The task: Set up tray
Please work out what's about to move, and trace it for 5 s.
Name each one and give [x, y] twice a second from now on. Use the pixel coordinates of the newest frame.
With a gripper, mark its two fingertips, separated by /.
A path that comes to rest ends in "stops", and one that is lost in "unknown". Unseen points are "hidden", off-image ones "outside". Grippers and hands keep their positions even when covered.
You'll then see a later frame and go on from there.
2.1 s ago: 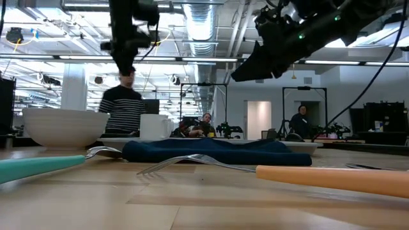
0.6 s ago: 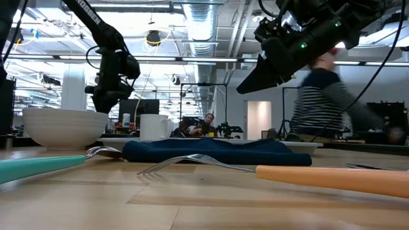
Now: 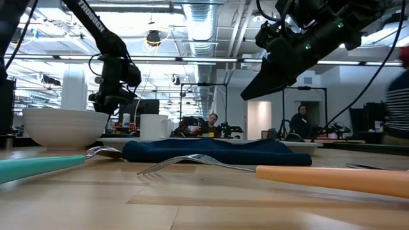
dark teal plate: [106, 137] [106, 137] [106, 137] [106, 137] [106, 137] [107, 135] [109, 133] [110, 132] [108, 131] [105, 127] [108, 115]
robot's left gripper: [101, 125]/[103, 126] [94, 132]/[96, 133] [93, 132]/[95, 133] [93, 131]/[94, 133] [96, 132]/[98, 133] [94, 137]/[96, 139] [93, 137]/[94, 138] [93, 137]/[93, 137] [95, 128]/[95, 128] [94, 112]/[94, 112] [101, 90]/[101, 90]

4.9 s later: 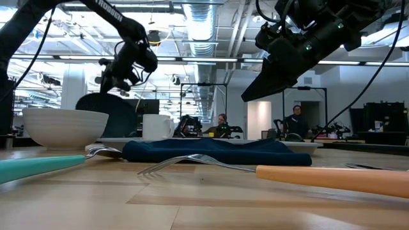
dark teal plate: [107, 117] [111, 107] [121, 80] [157, 39] [169, 56] [171, 98] [169, 109] [163, 127] stops
robot's left gripper: [101, 93]/[101, 93] [105, 84]/[105, 84] [107, 62]/[107, 62] [132, 38]/[132, 38] [143, 52]/[143, 52] [144, 91]/[144, 91] [141, 102]/[141, 102] [138, 117]/[138, 117] [134, 117]/[134, 117] [135, 118]/[135, 118] [139, 118]/[139, 118]

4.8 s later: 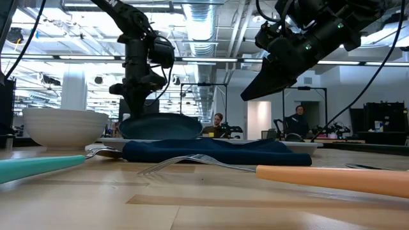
dark teal plate: [161, 128] [161, 130] [161, 133] [163, 137] stops
robot's left gripper: [137, 118]/[137, 118] [139, 118]/[139, 118] [138, 118]/[141, 117] [138, 113]/[141, 113] [125, 82]/[127, 81] [102, 59]/[102, 58] [62, 68]/[57, 66] [58, 78]/[56, 75] [50, 104]/[45, 104] stops

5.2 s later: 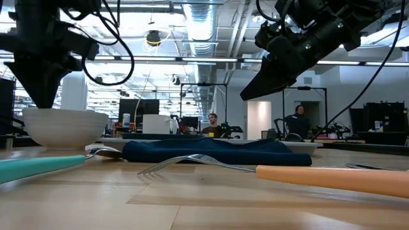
white bowl: [65, 128] [66, 128] [67, 128] [70, 128] [74, 129] [77, 129] stops
robot's left gripper: [49, 109]/[43, 109] [47, 114]/[42, 115] [48, 114]/[43, 115] [43, 114]/[38, 115] [54, 103]/[50, 104] [64, 97]/[59, 99] [71, 100]/[66, 103] [67, 100]/[61, 104] [67, 100]/[59, 105] [58, 108]/[49, 114] [57, 115]/[48, 121]

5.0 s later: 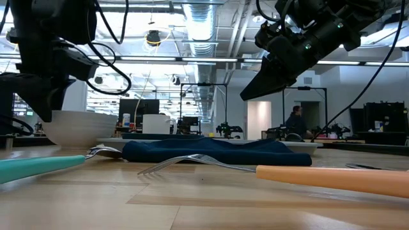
white bowl: [79, 129] [78, 108] [116, 88] [147, 92] [155, 112] [157, 114] [160, 116] [162, 118] [162, 119] [162, 123] [163, 124]
robot's left gripper: [56, 115]/[48, 121] [53, 114]/[53, 114] [106, 77]/[106, 77] [138, 99]/[138, 99] [145, 105]/[145, 105] [147, 106]/[147, 106] [149, 106]/[148, 106] [149, 106]/[148, 106] [149, 106]/[148, 106] [151, 106]/[150, 106] [144, 94]/[144, 94]

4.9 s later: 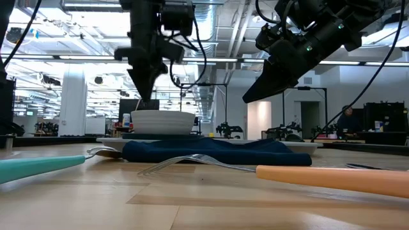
navy cloth napkin: [217, 152] [217, 152] [217, 152] [217, 152] [217, 152] [217, 152] [217, 152] [206, 152] [220, 147] [244, 125] [284, 115]
teal-handled spoon: [51, 164] [51, 164] [51, 164] [51, 164] [51, 164] [51, 164] [51, 164] [38, 163] stops
robot's left gripper: [147, 103]/[146, 103] [157, 46]/[156, 44] [143, 8]/[143, 5] [145, 20]/[145, 18] [128, 52]/[127, 50] [127, 47]/[126, 46] [127, 46]/[126, 44] [130, 47]/[129, 45] stops
robot's right gripper: [243, 101]/[244, 102] [251, 103]/[250, 105] [278, 114]/[273, 117] [297, 110]/[288, 114] [285, 105]/[279, 111] [271, 140]/[264, 140] [288, 155]/[279, 155] [284, 178]/[277, 178] [289, 150]/[289, 150] [282, 92]/[282, 92] [316, 74]/[316, 74]

